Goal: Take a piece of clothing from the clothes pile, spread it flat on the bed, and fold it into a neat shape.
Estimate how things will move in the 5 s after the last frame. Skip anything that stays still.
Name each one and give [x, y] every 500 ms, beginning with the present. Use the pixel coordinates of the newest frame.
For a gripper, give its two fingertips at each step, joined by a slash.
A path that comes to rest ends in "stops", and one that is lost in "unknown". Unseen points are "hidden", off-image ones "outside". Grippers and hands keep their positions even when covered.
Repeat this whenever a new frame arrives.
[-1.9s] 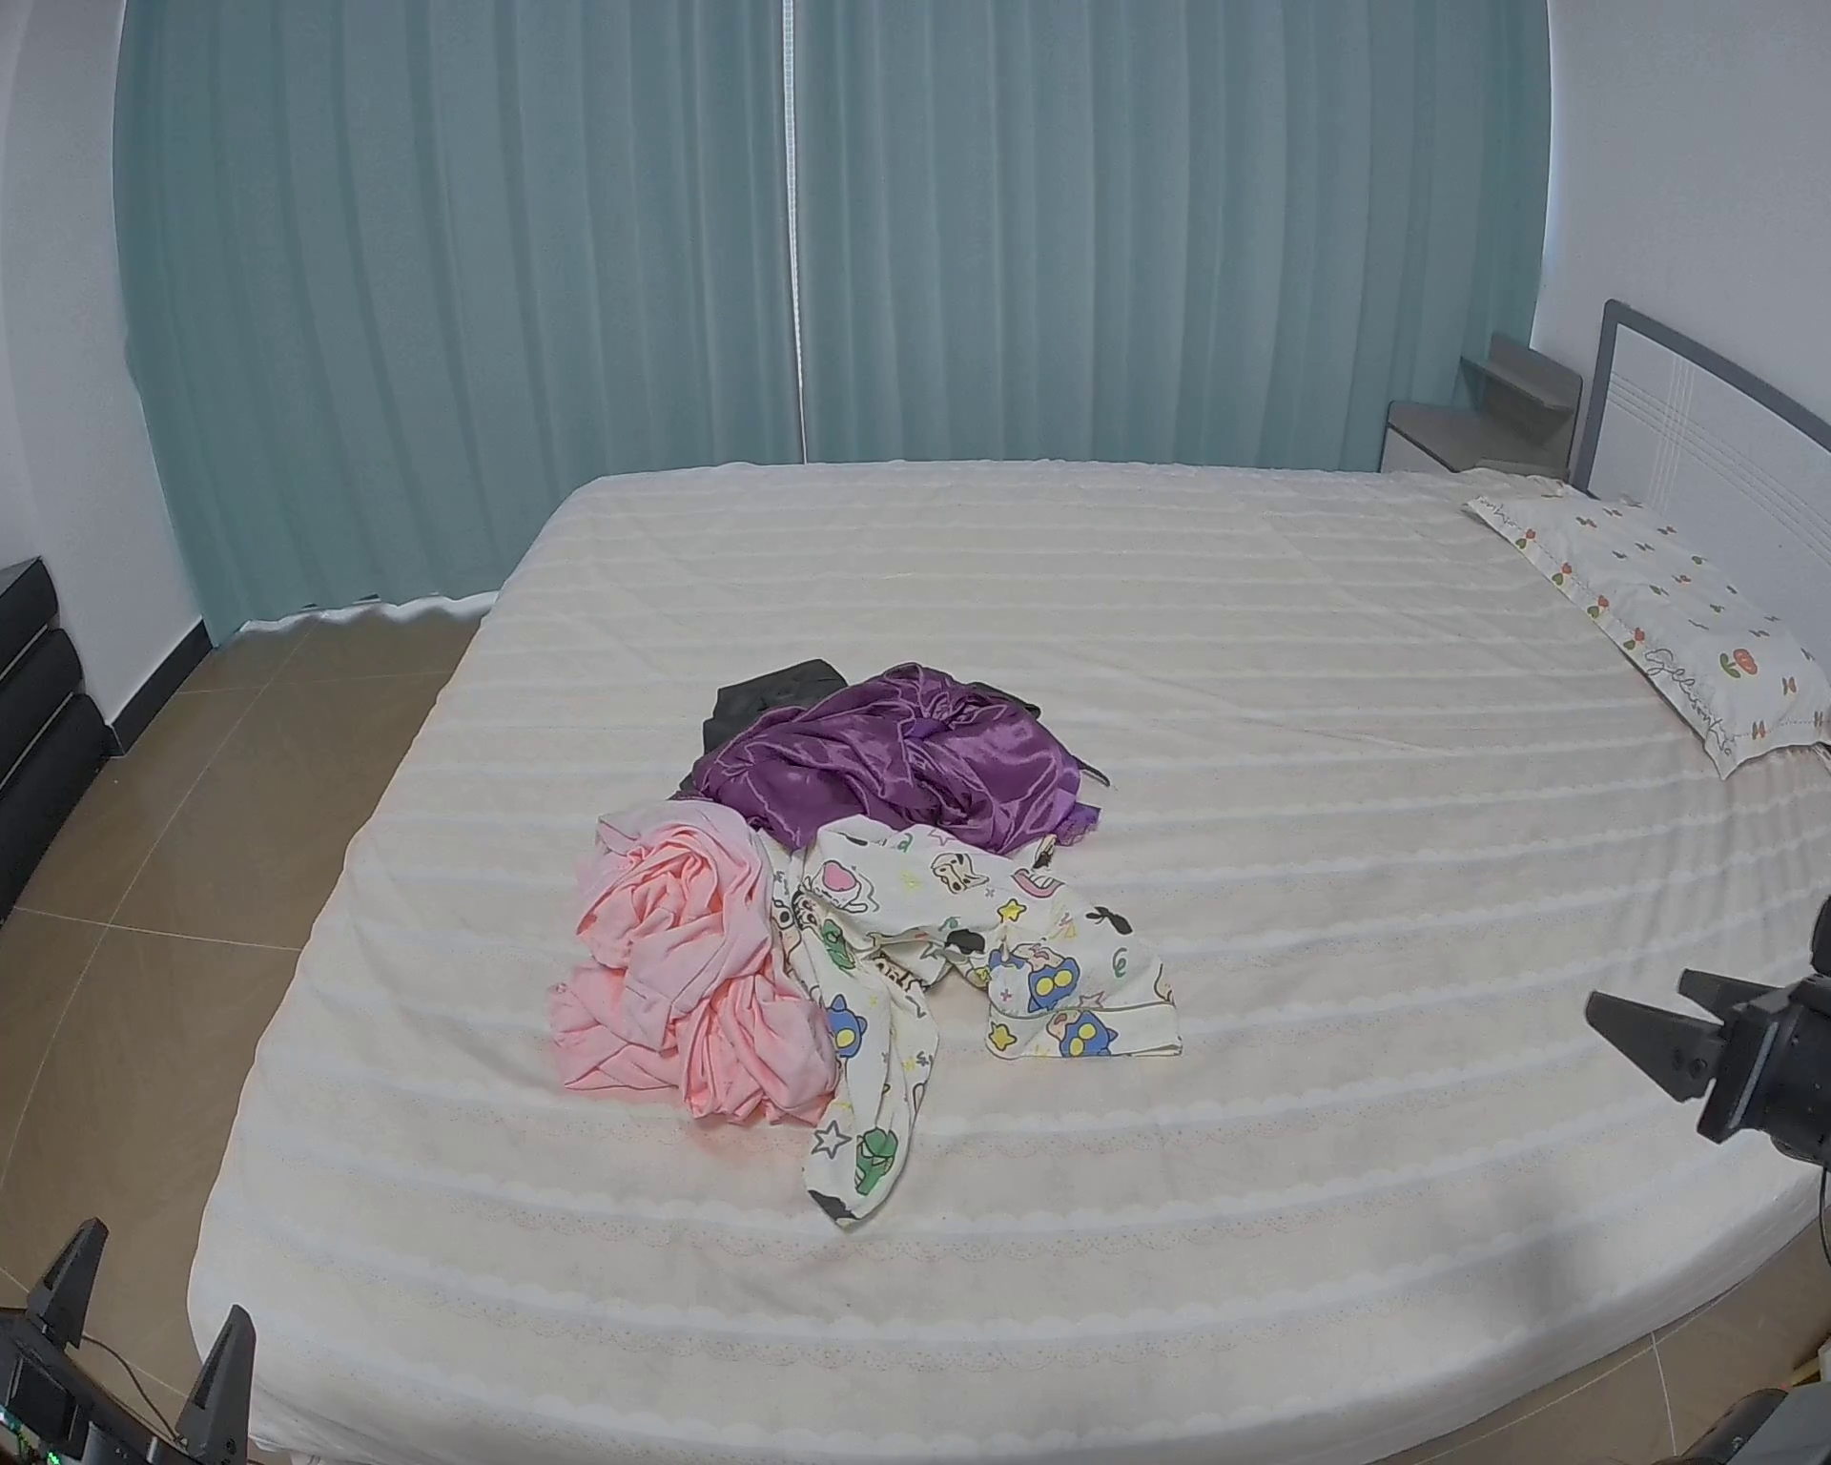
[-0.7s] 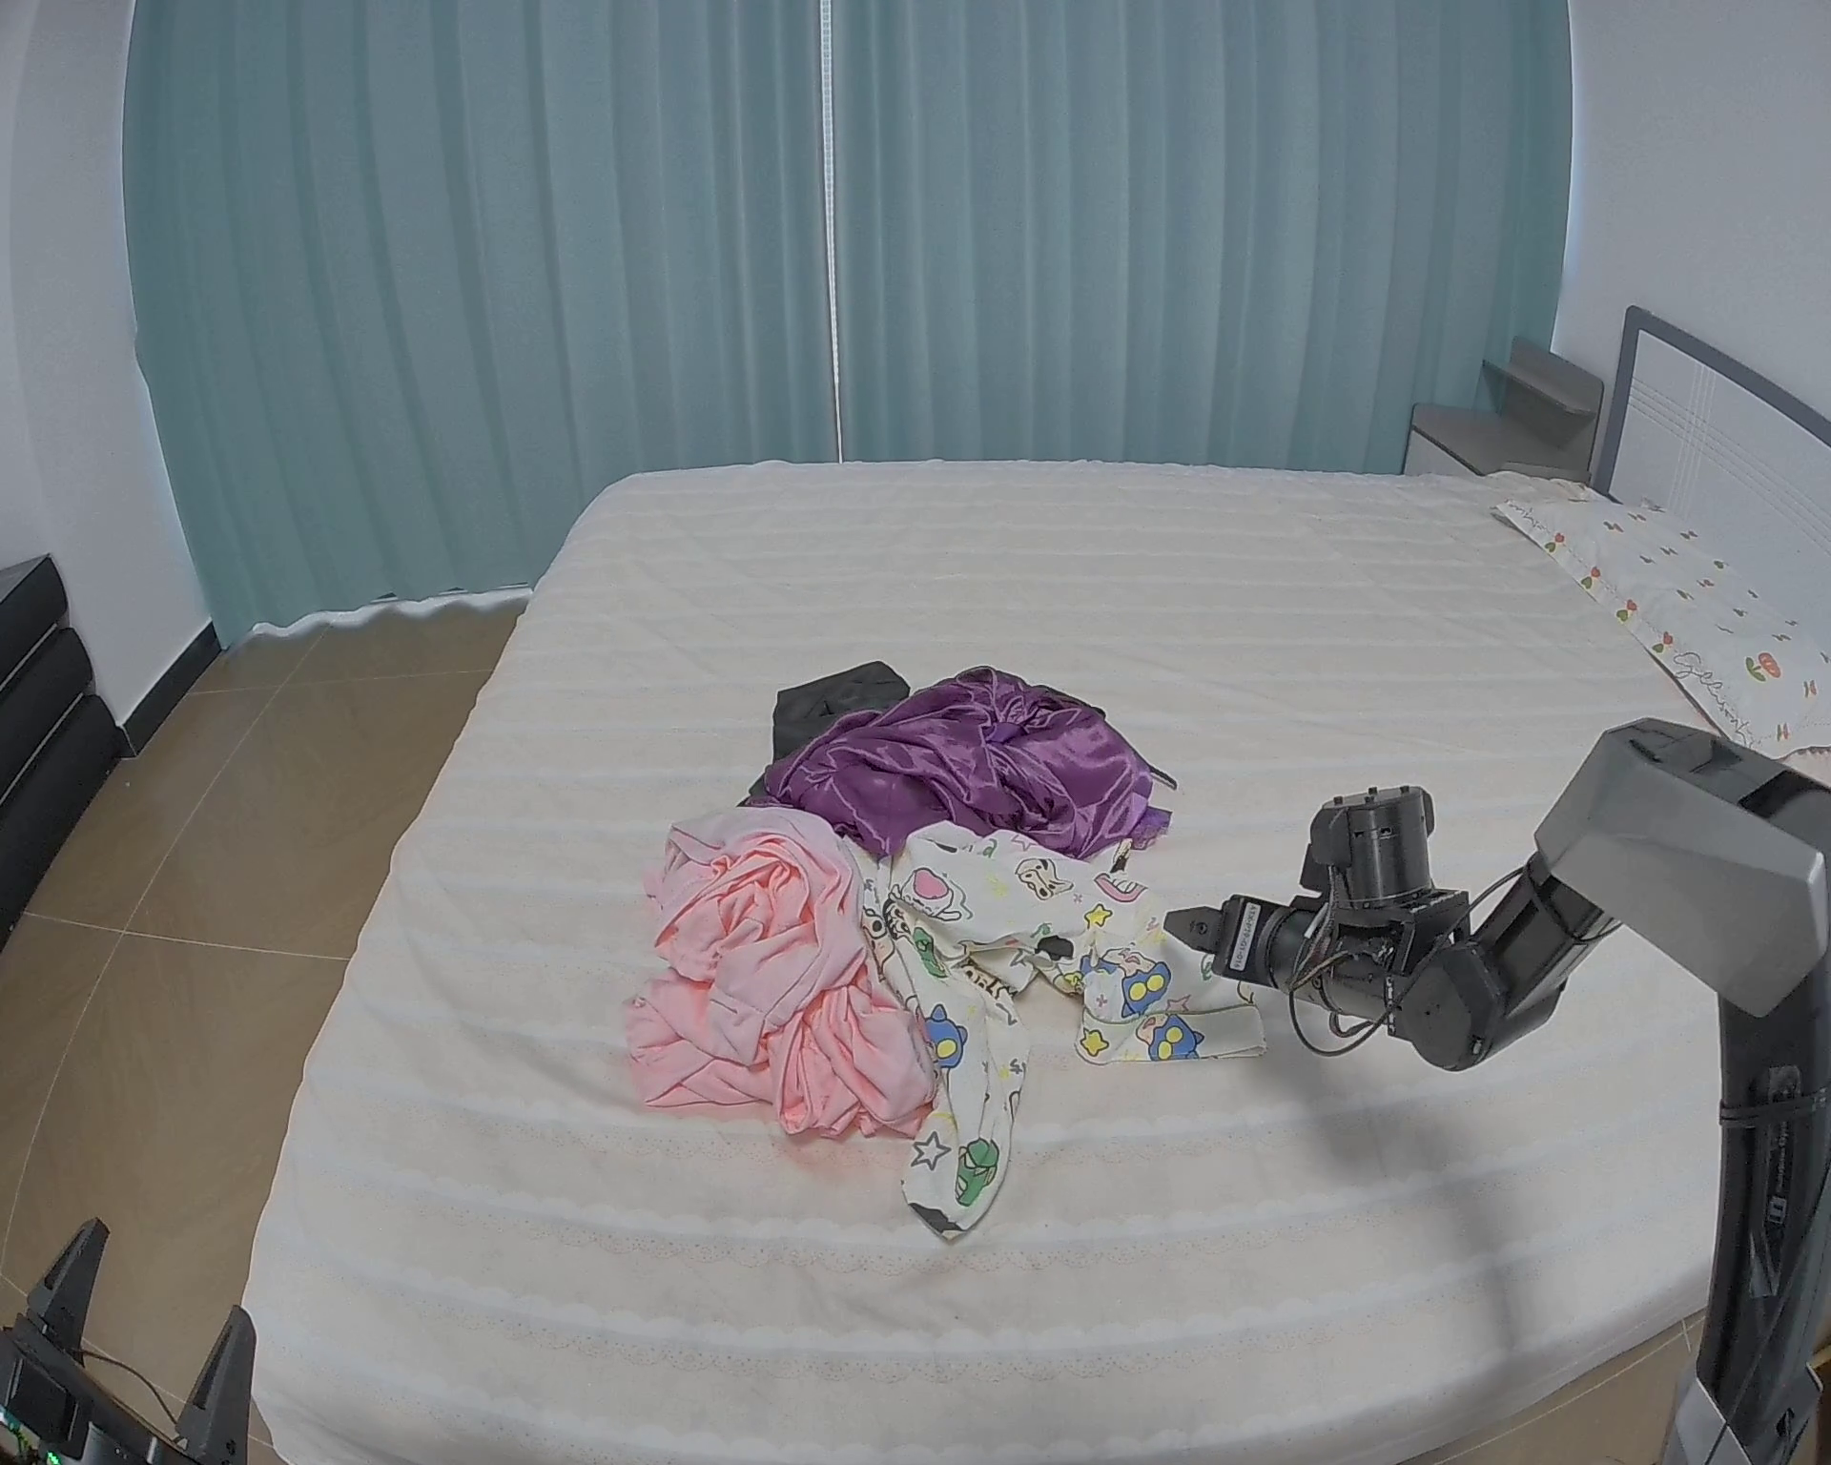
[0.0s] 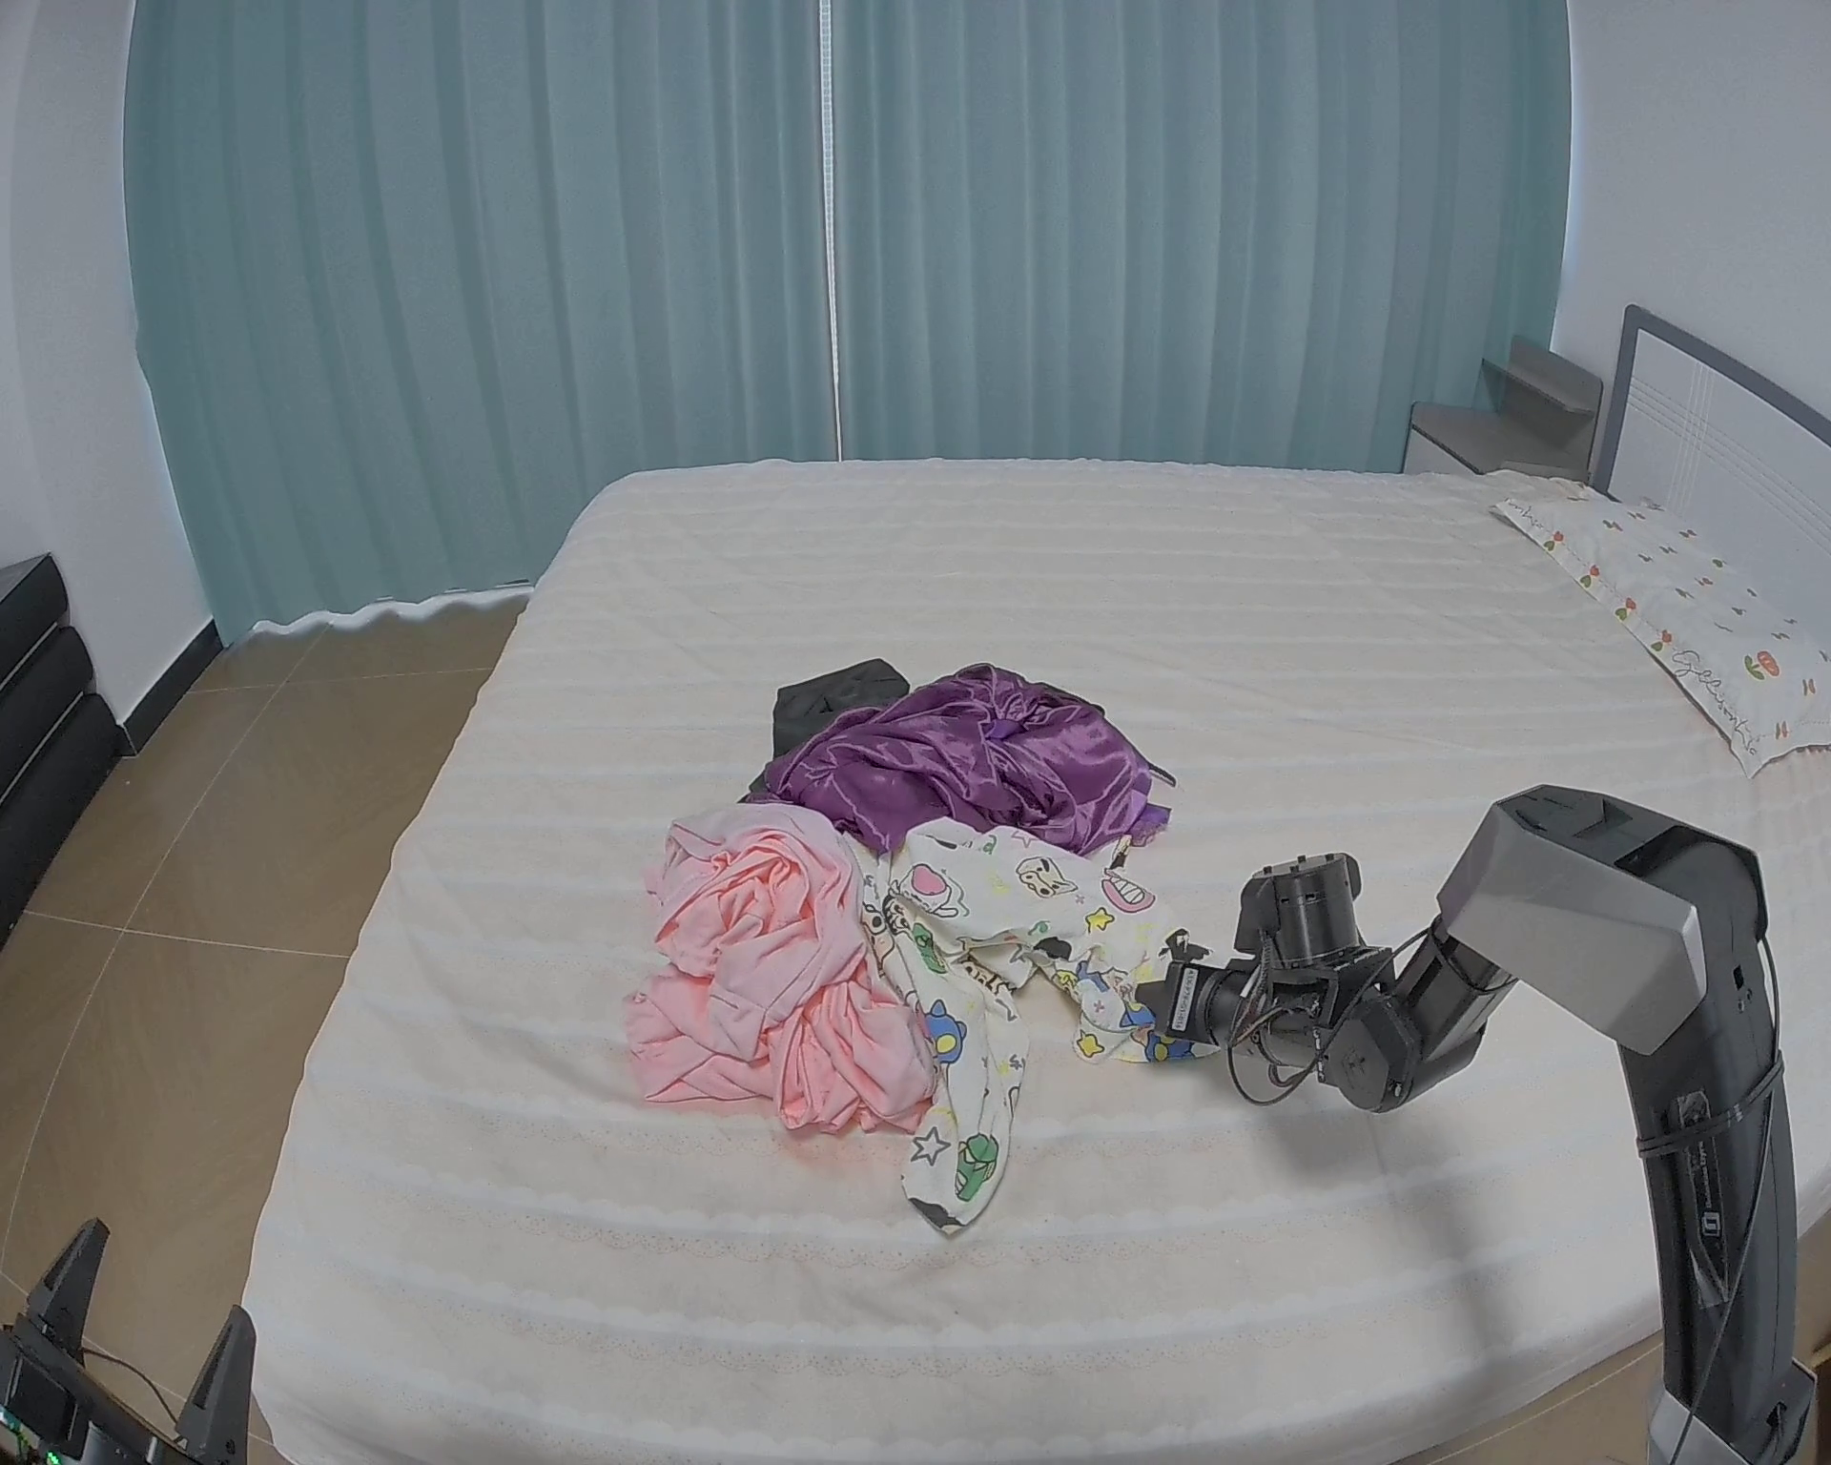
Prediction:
white cartoon-print pajama shirt: [1030, 973] [1037, 967] [1057, 961] [1084, 924] [1118, 857] [1126, 814] [1075, 795] [1057, 799] [1060, 801] [1066, 834] [1072, 874]
robot's left gripper: [105, 1227]/[239, 1309] [105, 1227]/[239, 1310] [101, 1223]/[235, 1306] [66, 1074]/[183, 1276] [447, 1043]/[549, 1227] [856, 1082]/[992, 1219] [956, 1102]/[1125, 1171] [847, 1071]/[1009, 1115] [849, 1092]/[977, 1160] [895, 1076]/[1005, 1134] [930, 1162]/[935, 1164]
robot's right gripper: [1155, 992]/[1186, 998] [1203, 981]/[1209, 983] [1275, 932]/[1280, 934] [1302, 740]/[1306, 743] [1282, 505]/[1287, 510] [1208, 393]/[1213, 400] [1086, 395]/[1093, 402] [1081, 418]/[1088, 425] [1090, 412]/[1097, 419] [1034, 386]/[1042, 393] [1086, 403]/[1093, 411]

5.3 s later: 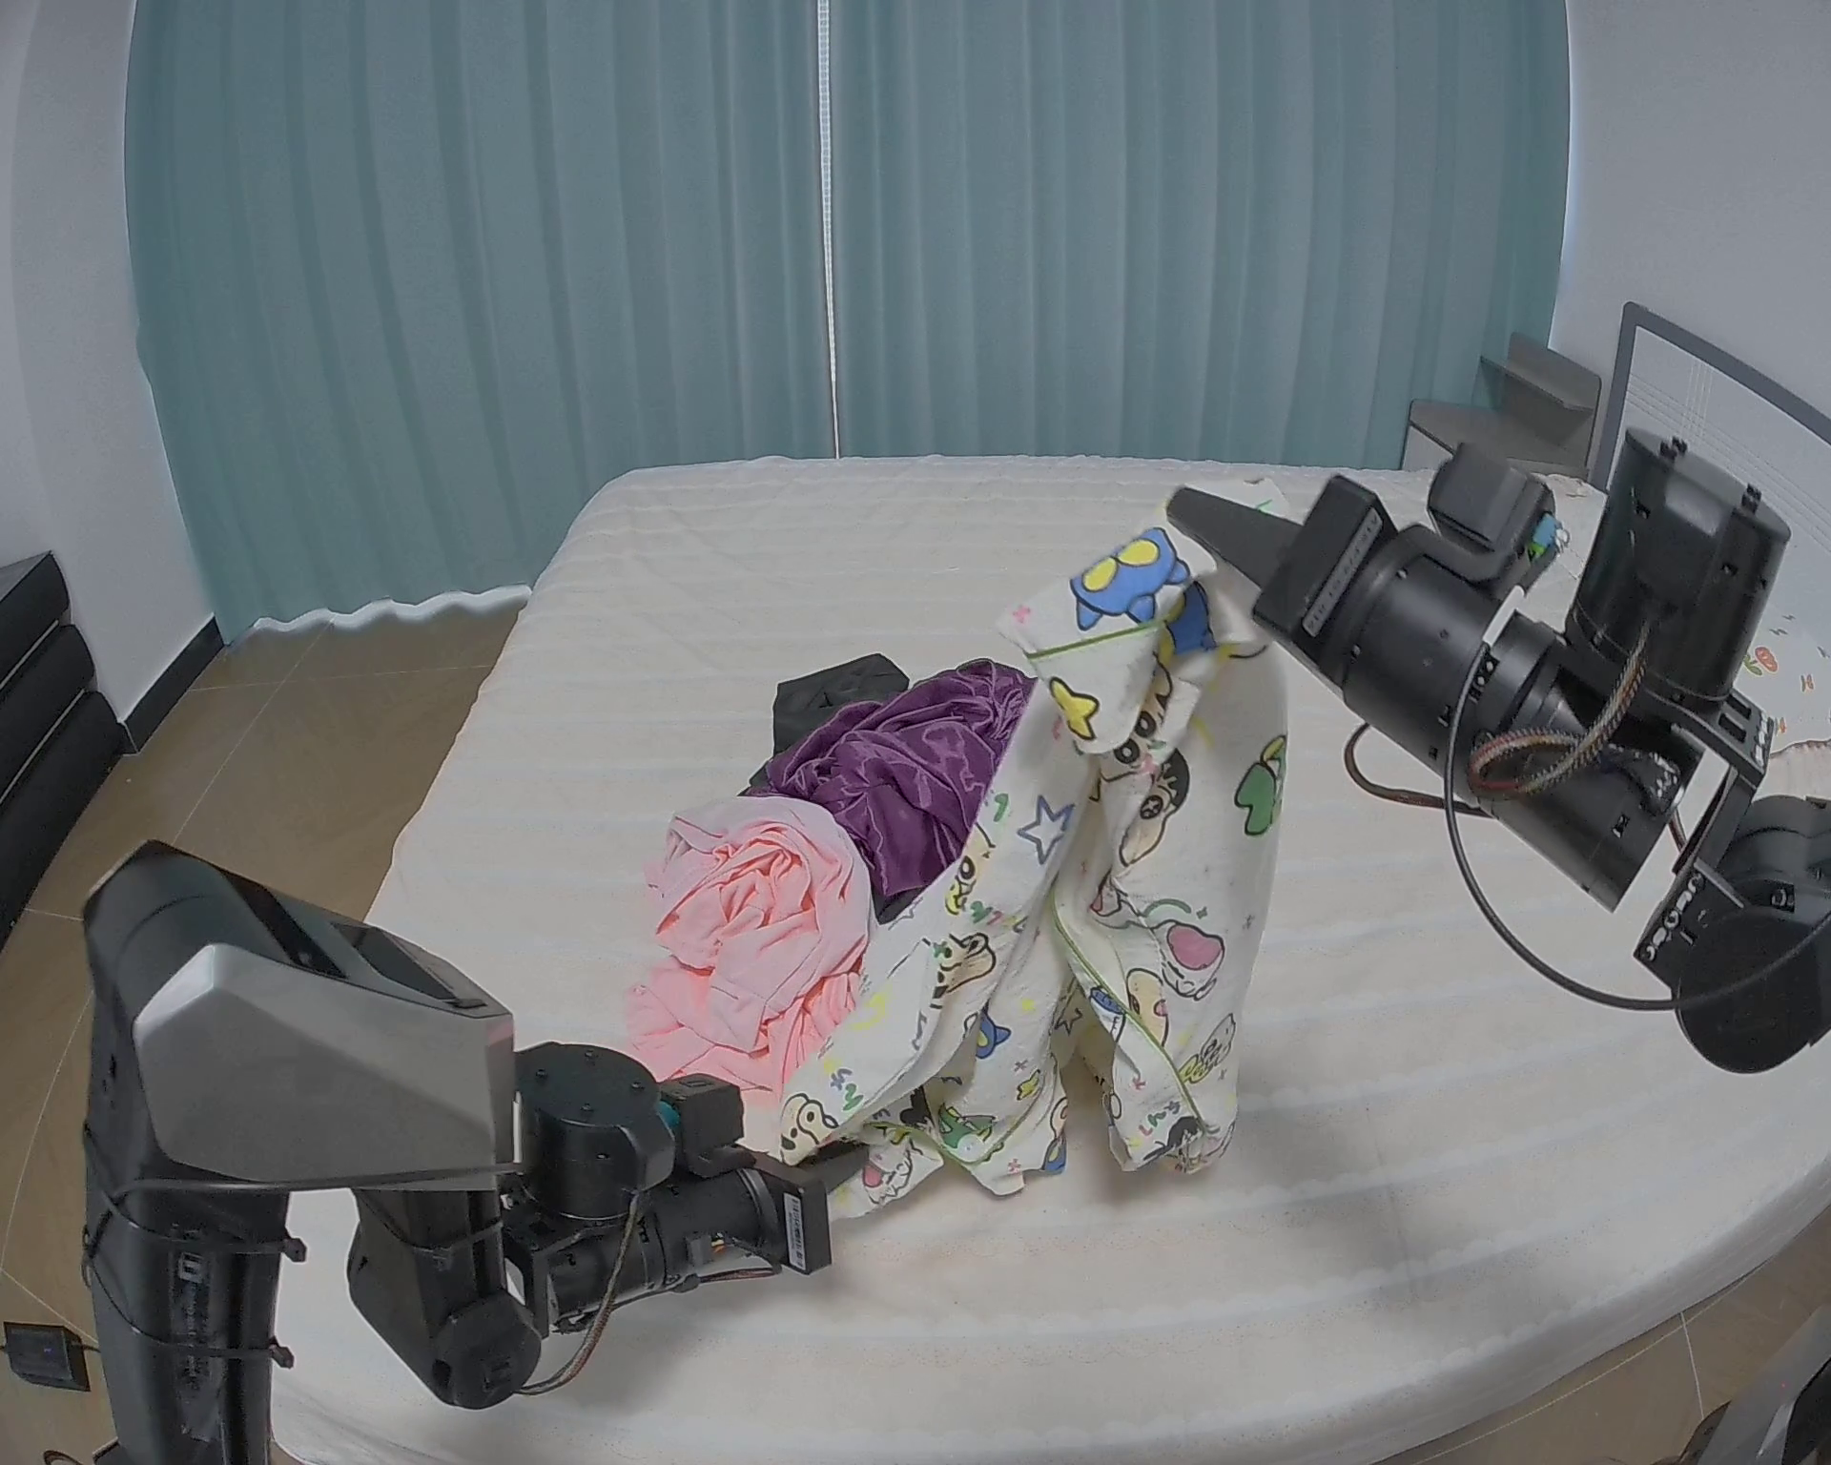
white cartoon-print pajama shirt: [1076, 898] [1098, 933] [1113, 963] [1102, 967] [1099, 966] [1081, 984] [1046, 920] [1001, 715] [996, 701] [1019, 950] [1045, 972]
robot's left gripper: [842, 1139]/[847, 1140] [755, 1159]/[761, 1162] [827, 1266]/[888, 1292] [828, 1268]/[959, 1322] [886, 1297]/[903, 1304] [828, 1242]/[833, 1244] [651, 862]/[657, 862] [486, 434]/[492, 431] [436, 473]/[442, 470] [599, 788]/[605, 786] [668, 882]/[674, 880]
robot's right gripper: [1202, 528]/[1209, 535] [1337, 608]/[1343, 613] [1272, 595]/[1277, 600] [1235, 601]/[1241, 606] [1238, 594]/[1243, 600] [1242, 599]/[1247, 604] [1321, 599]/[1327, 604] [1460, 335]/[1467, 342] [1478, 417]/[1484, 423] [1376, 668]/[1382, 673] [1370, 725]/[1376, 729]

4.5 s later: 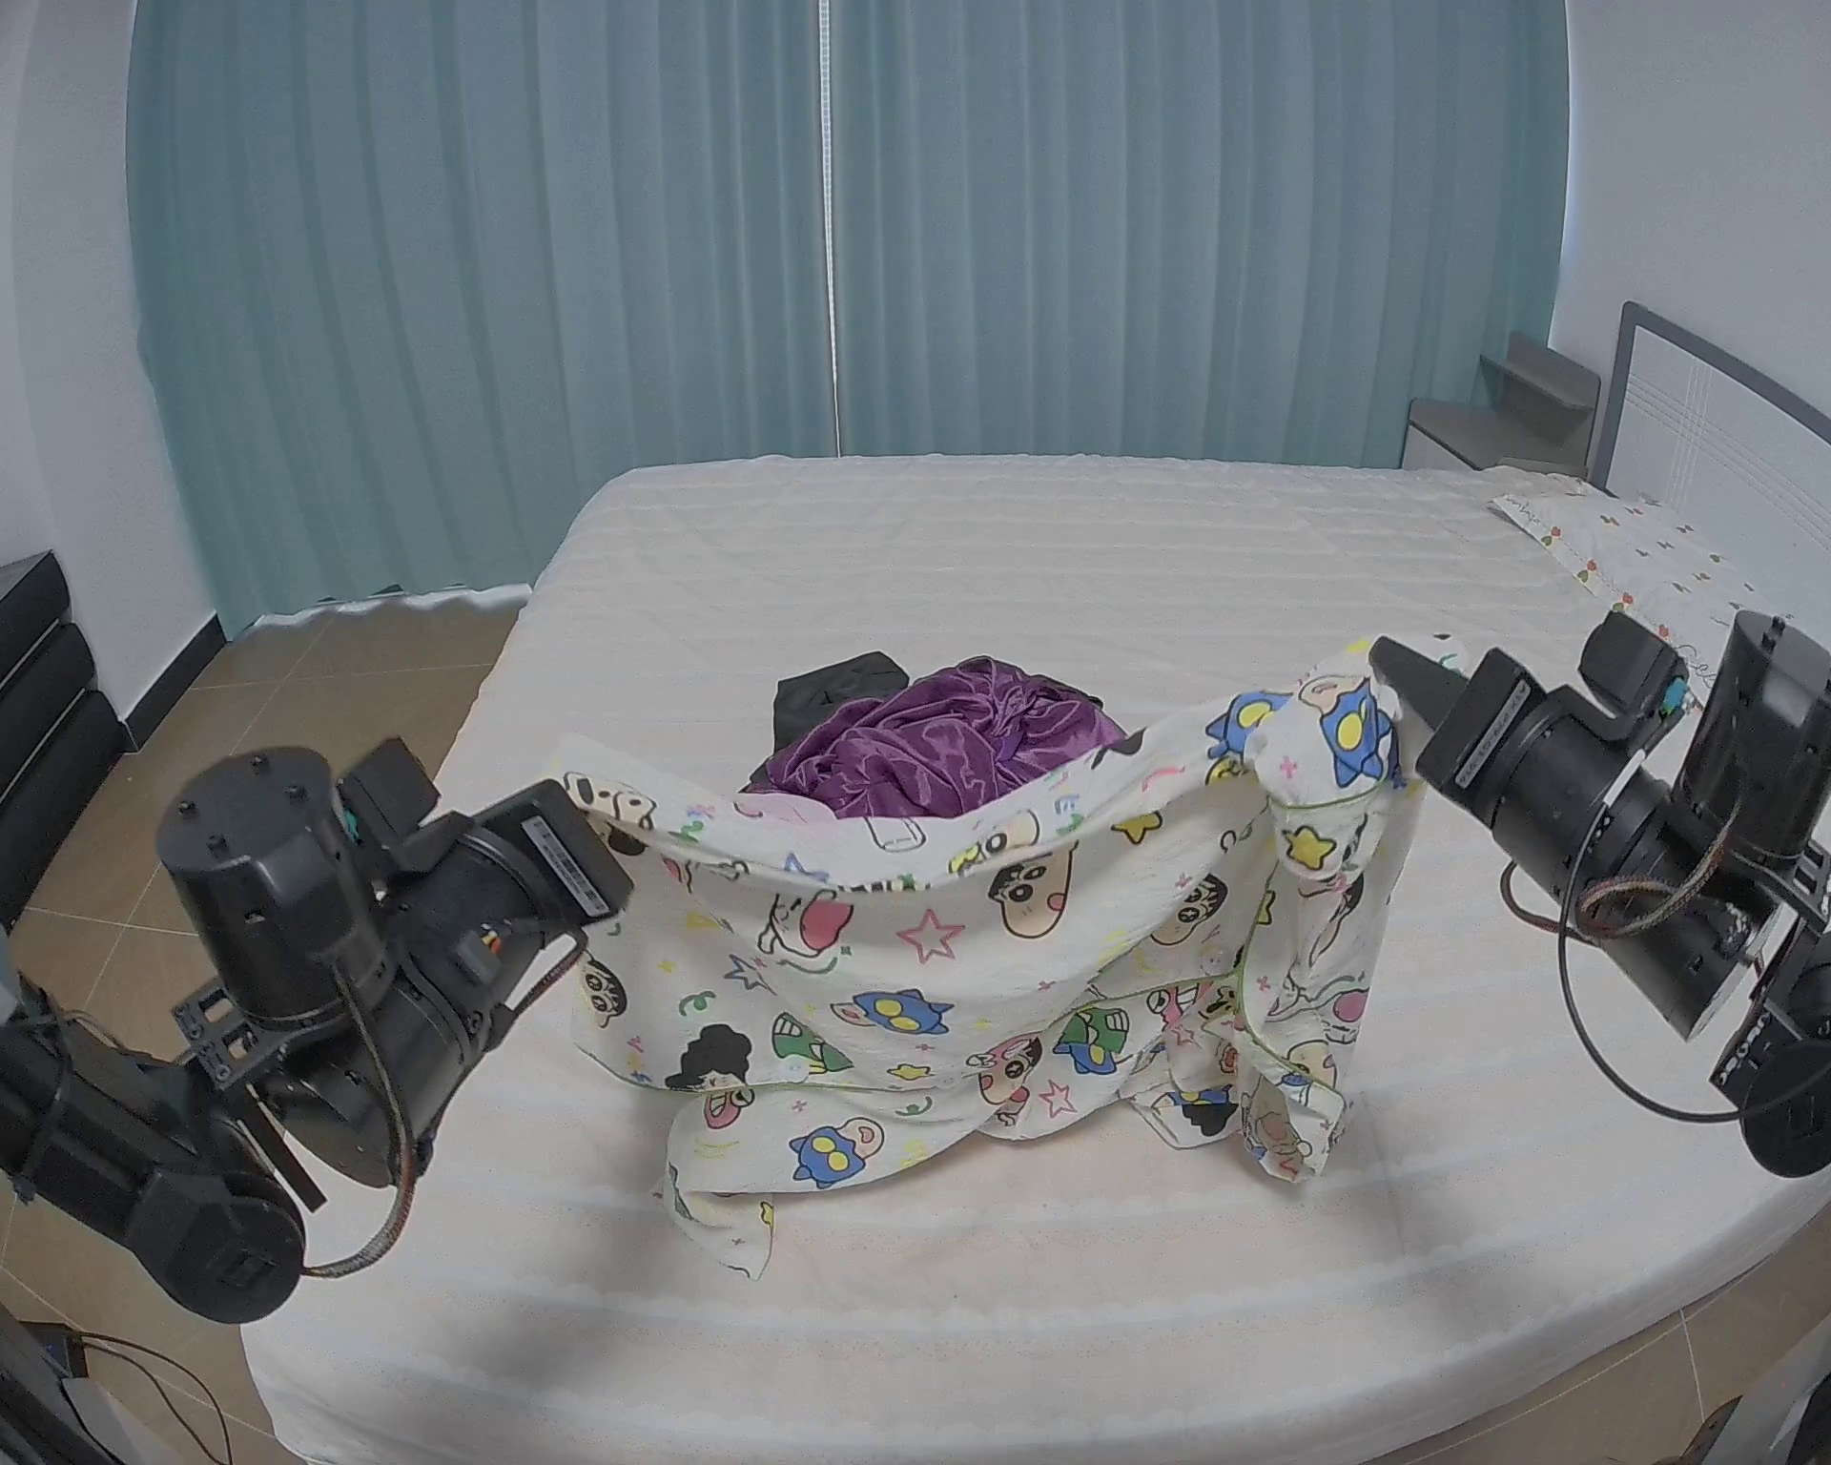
white cartoon-print pajama shirt: [1019, 950] [1045, 972] [1070, 970] [1070, 964] [1070, 970] [1065, 968] [1064, 969] [1060, 972] [1062, 951] [1067, 953] [1071, 981]
robot's left gripper: [599, 788]/[605, 786] [668, 882]/[674, 880] [721, 896]/[727, 894] [736, 867]/[742, 865] [768, 858]/[774, 856] [780, 858]/[786, 856] [800, 852]/[807, 851] [794, 830]/[801, 827] [763, 810]/[769, 807] [653, 681]/[660, 678] [447, 583]/[454, 580]
robot's right gripper: [1376, 668]/[1382, 673] [1370, 725]/[1376, 729] [1378, 720]/[1385, 725] [1404, 700]/[1410, 705] [1402, 701]/[1408, 706] [1425, 684]/[1431, 688] [1430, 674]/[1435, 679] [1448, 656]/[1454, 661] [1473, 634]/[1478, 639] [1581, 560]/[1582, 566] [1743, 523]/[1740, 528]

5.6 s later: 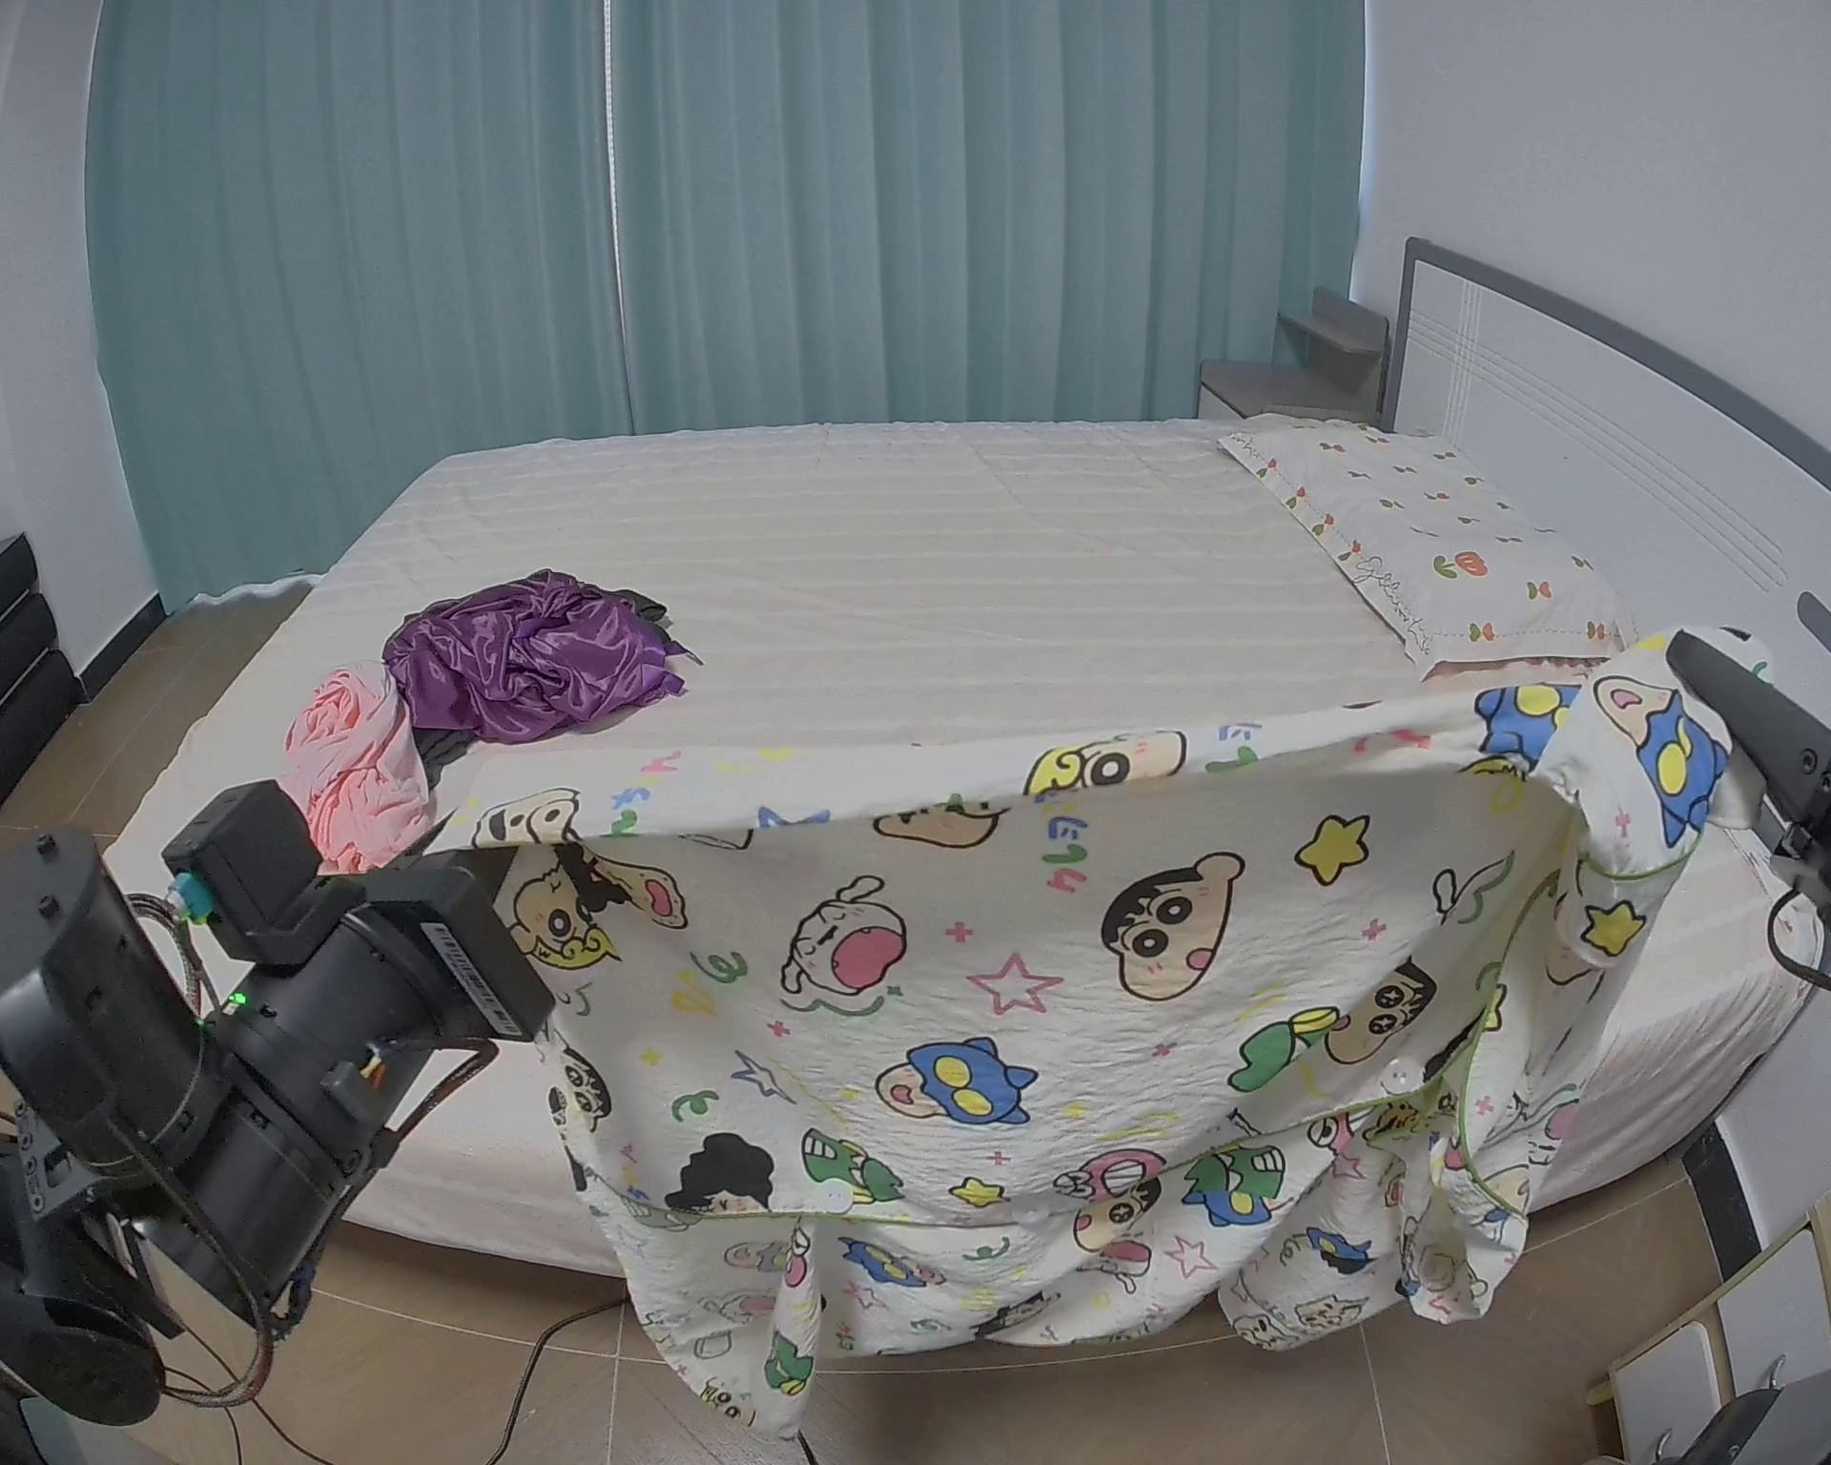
white cartoon-print pajama shirt: [1076, 1016] [1090, 1021] [1071, 1042] [1064, 1062] [1058, 1086] [1047, 1110] stops
robot's left gripper: [522, 799]/[529, 798] [634, 794]/[641, 793] [689, 756]/[695, 755] [760, 787]/[765, 786] [724, 826]/[837, 807] [644, 821]/[755, 796] [605, 838]/[713, 802] [590, 933]/[705, 887] [618, 1101]/[738, 1051] [623, 1115]/[745, 1066] [622, 1115]/[744, 1066]
robot's right gripper: [1669, 649]/[1669, 653] [1554, 681]/[1557, 685] [1454, 658]/[1458, 661] [1394, 690]/[1399, 693] [1330, 702]/[1408, 752] [1387, 743]/[1459, 799] [1382, 839]/[1459, 883] [1315, 967]/[1414, 963] [1249, 1227]/[1358, 1138] [1255, 1208]/[1365, 1121] [1333, 1141]/[1338, 1137]

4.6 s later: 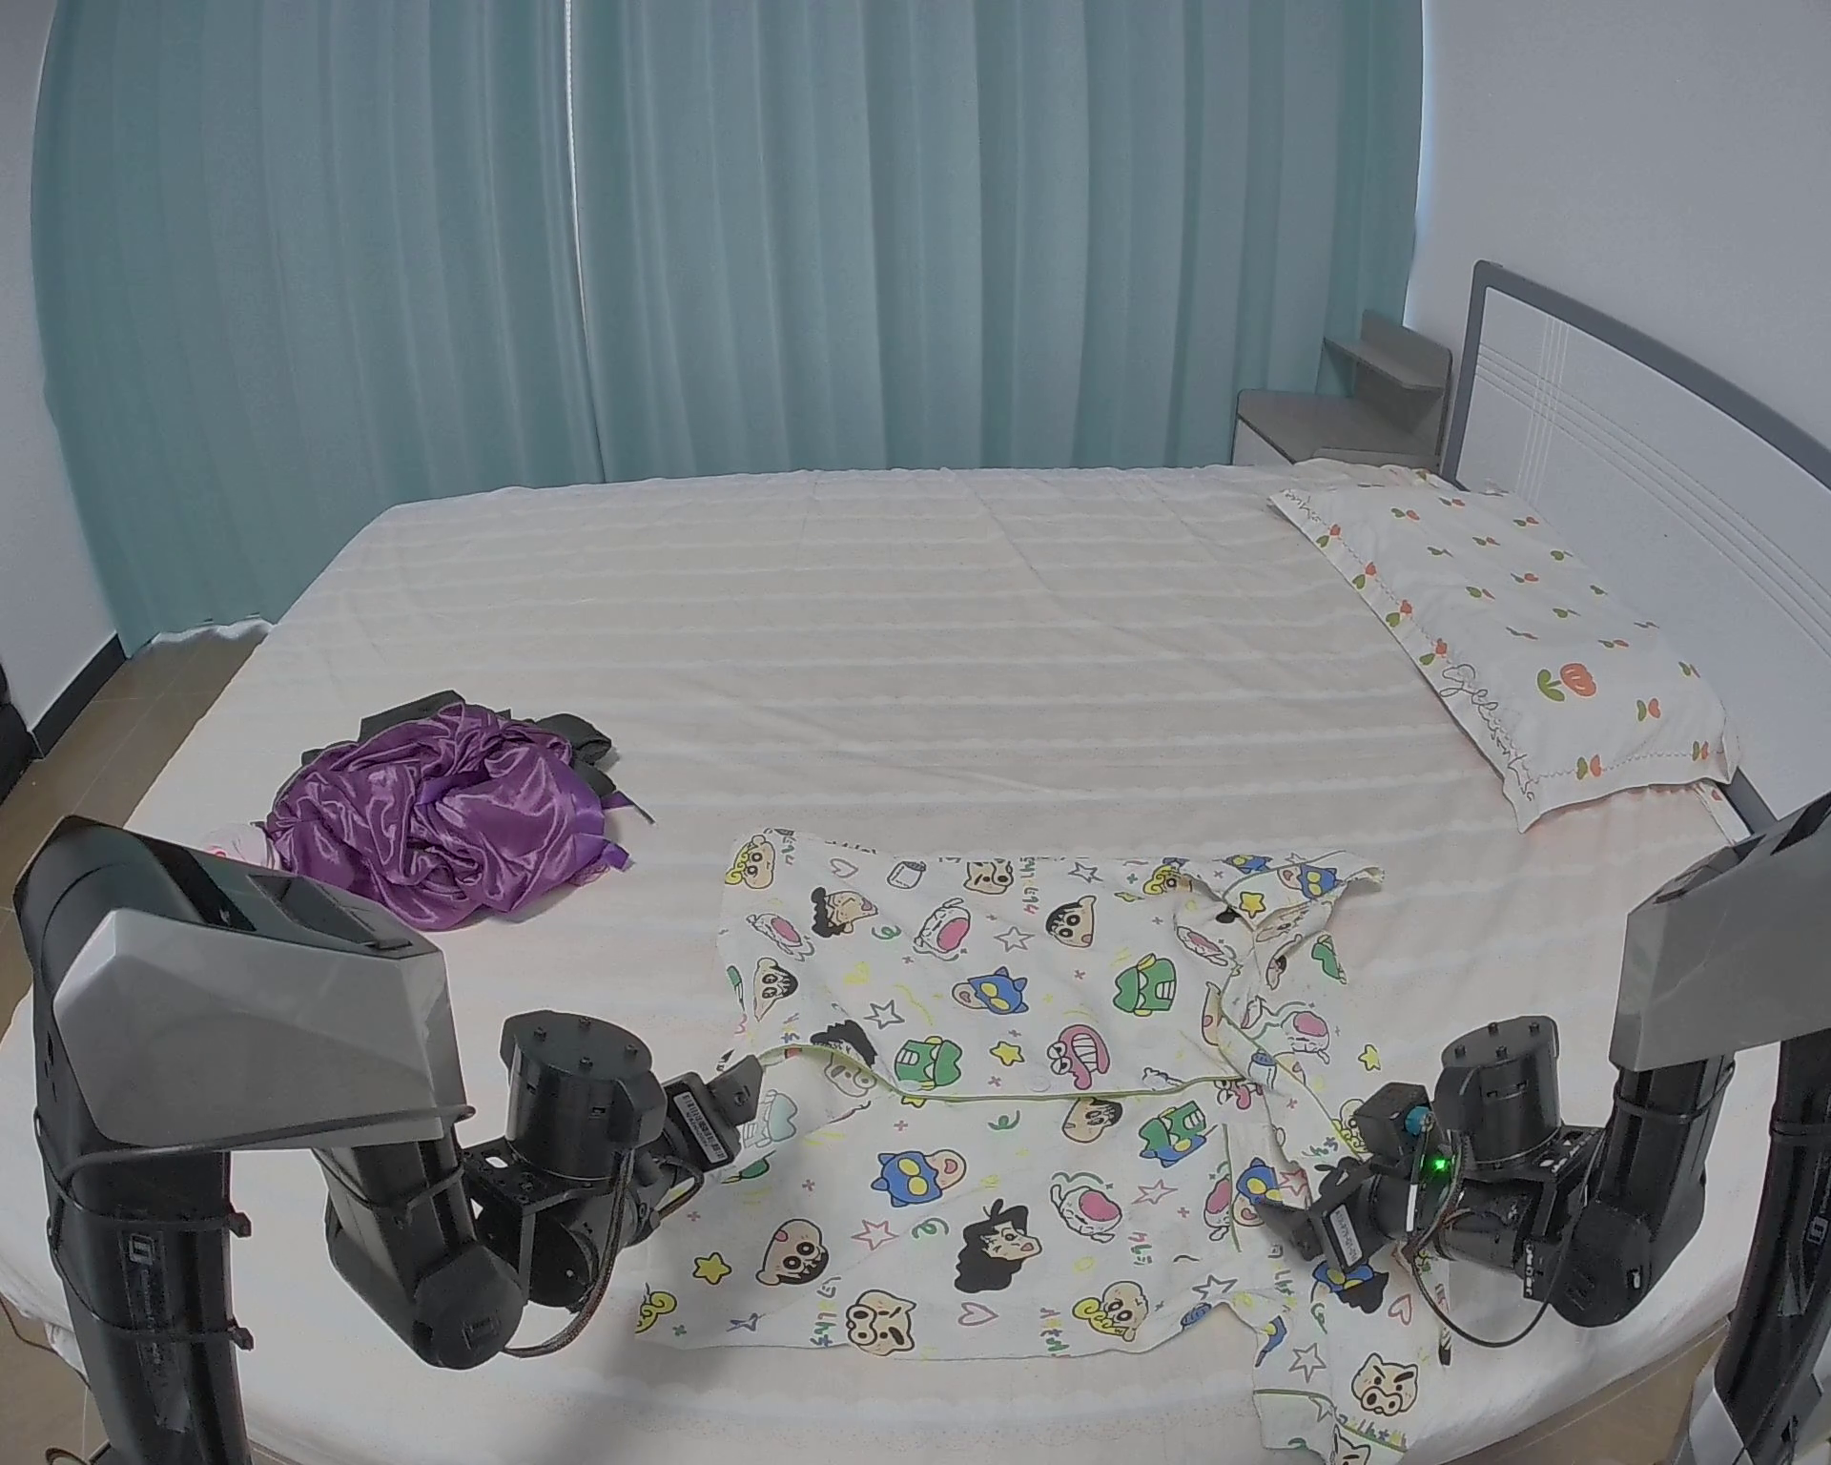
white cartoon-print pajama shirt: [1047, 1110] [1049, 1110] [1066, 1110] [1071, 1110] [1072, 1110] [1073, 1110] [1076, 1109] [1080, 1106] [1084, 1104] stops
robot's right gripper: [1270, 1190]/[1362, 1119] [1345, 1128]/[1350, 1125] [1473, 1068]/[1478, 1066] [1520, 1083]/[1532, 1082] [1487, 1030]/[1577, 1029] [1379, 1051]/[1475, 1020] [1324, 1093]/[1419, 1042] [1377, 1023]/[1382, 1020] [1458, 967]/[1463, 966] [1483, 952]/[1488, 952] [1465, 935]/[1544, 960]

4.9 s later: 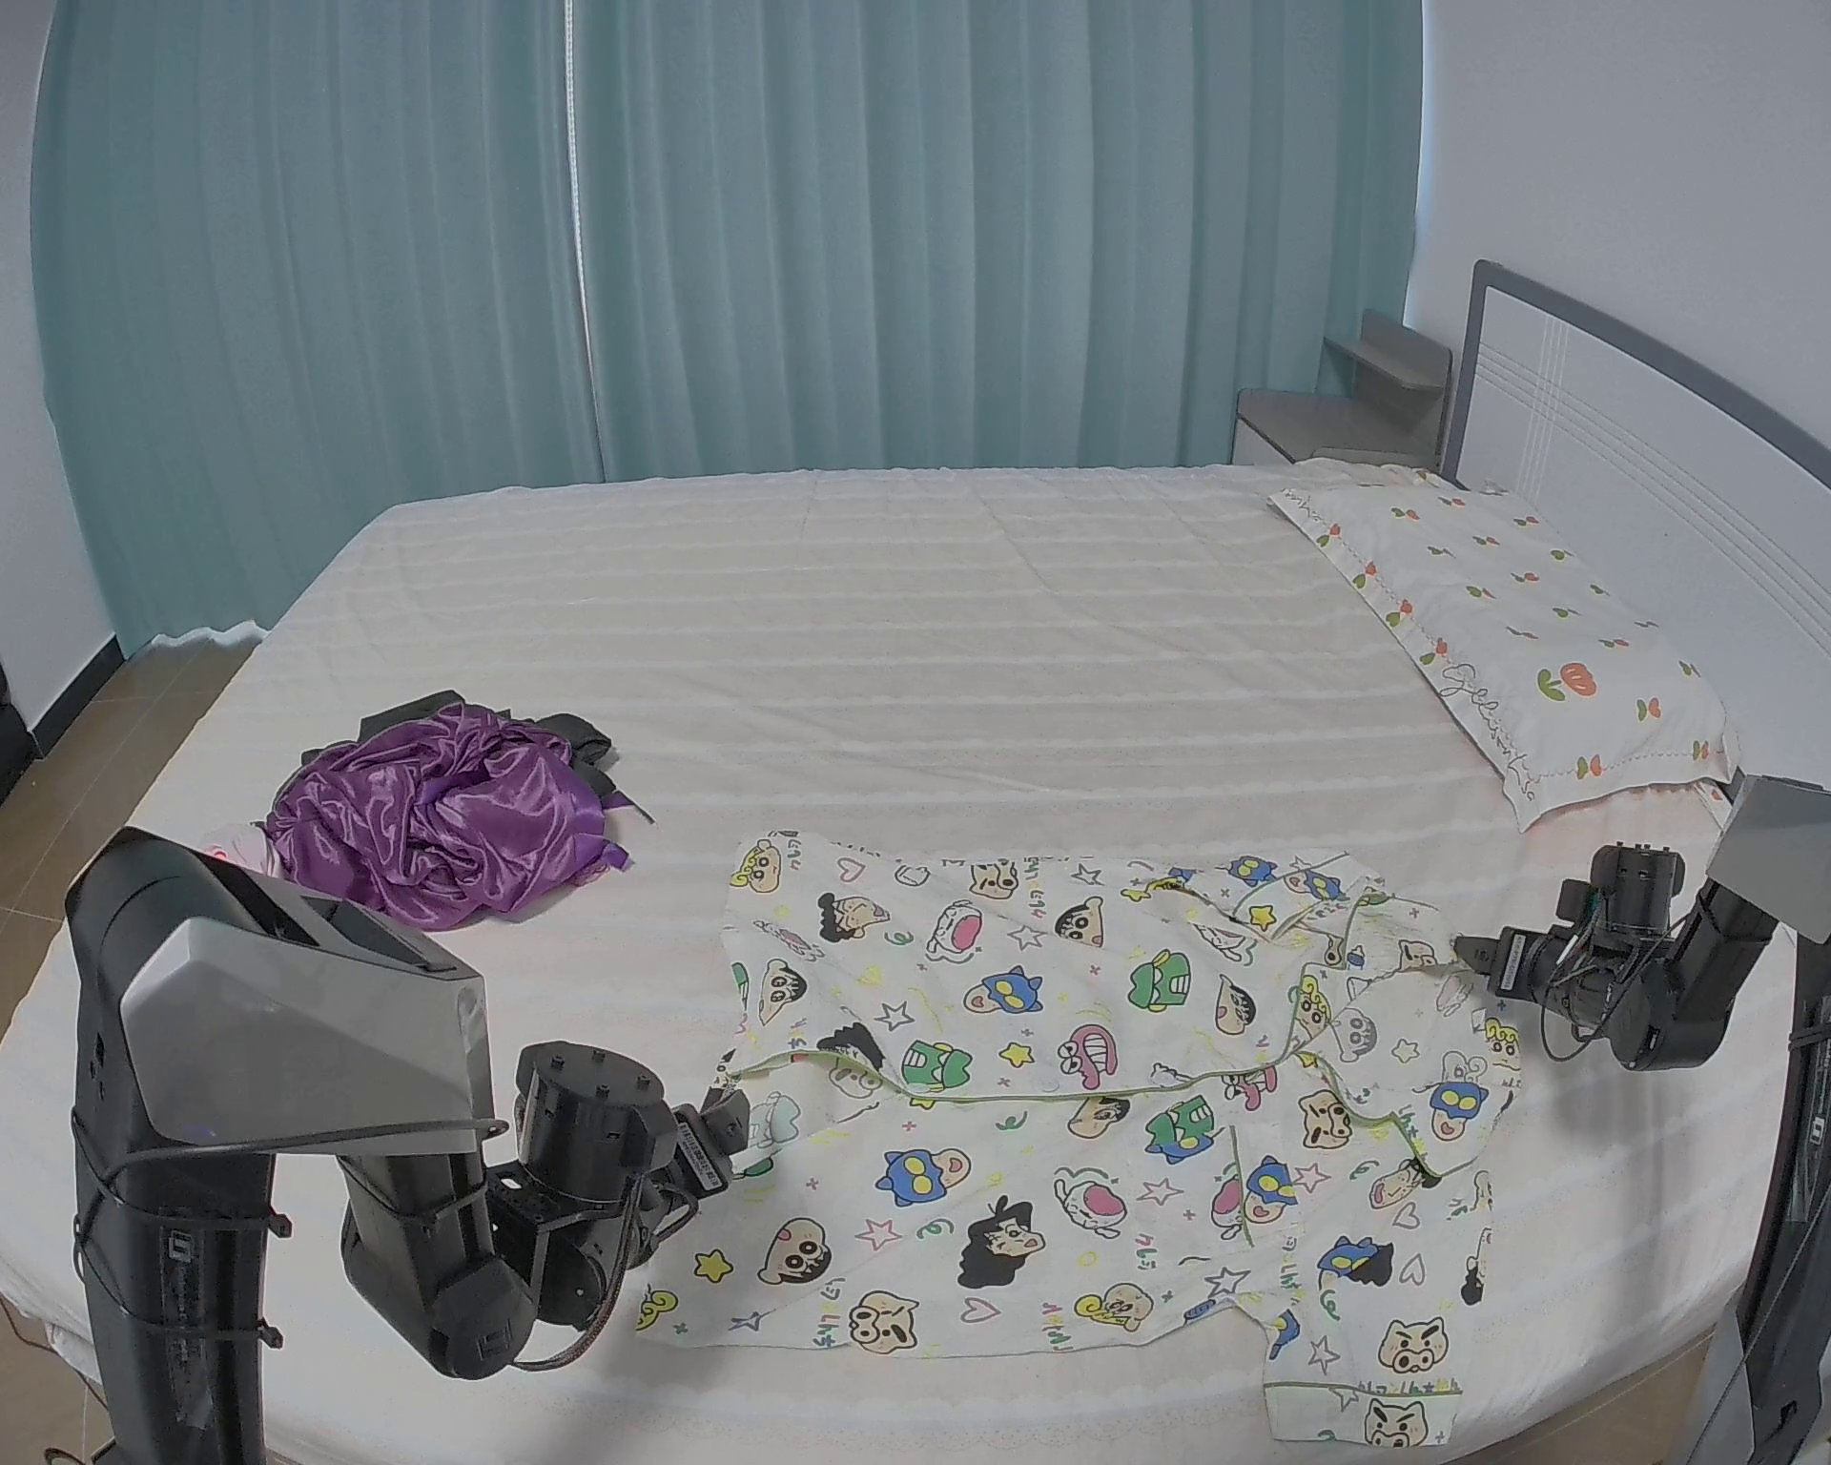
robot's left gripper: [610, 1145]/[731, 1098] [666, 1188]/[769, 1123] [660, 1233]/[764, 1168] [752, 1216]/[864, 1158] [832, 1348]/[972, 1339] [771, 1320]/[910, 1315] [648, 1165]/[729, 1081] [626, 1189]/[718, 1123] [684, 1212]/[792, 1170] [786, 1246]/[908, 1221] [839, 1338]/[974, 1345]

